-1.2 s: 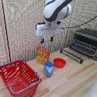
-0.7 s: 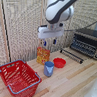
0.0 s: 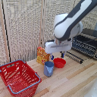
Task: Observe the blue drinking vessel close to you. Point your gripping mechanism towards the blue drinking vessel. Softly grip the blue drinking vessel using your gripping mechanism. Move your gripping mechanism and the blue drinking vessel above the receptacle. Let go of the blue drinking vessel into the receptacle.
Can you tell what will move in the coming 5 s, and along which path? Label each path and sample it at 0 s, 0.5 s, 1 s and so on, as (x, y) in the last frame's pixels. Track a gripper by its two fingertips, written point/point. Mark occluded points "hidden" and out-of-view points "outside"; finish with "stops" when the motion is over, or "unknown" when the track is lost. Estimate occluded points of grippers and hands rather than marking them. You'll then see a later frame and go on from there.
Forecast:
blue mug: (49, 69) (49, 69) (50, 70) (50, 70) (51, 71) (52, 68) (50, 56) (45, 45) (37, 39) (27, 44) (18, 61)
gripper: (63, 56)/(54, 58) (63, 65)/(54, 66) (61, 69)/(52, 71) (60, 69)/(53, 70) (57, 69)/(55, 69) (57, 67)/(57, 67) (55, 54)/(55, 54) (50, 42)/(50, 42) (42, 37)/(41, 37) (32, 40)/(31, 40) (21, 58)/(21, 58)

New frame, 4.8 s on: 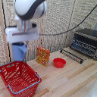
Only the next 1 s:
blue mug: (19, 52) (16, 74) (18, 81)
gripper: (24, 49)/(24, 49) (20, 71)/(20, 71) (22, 76)/(21, 77)

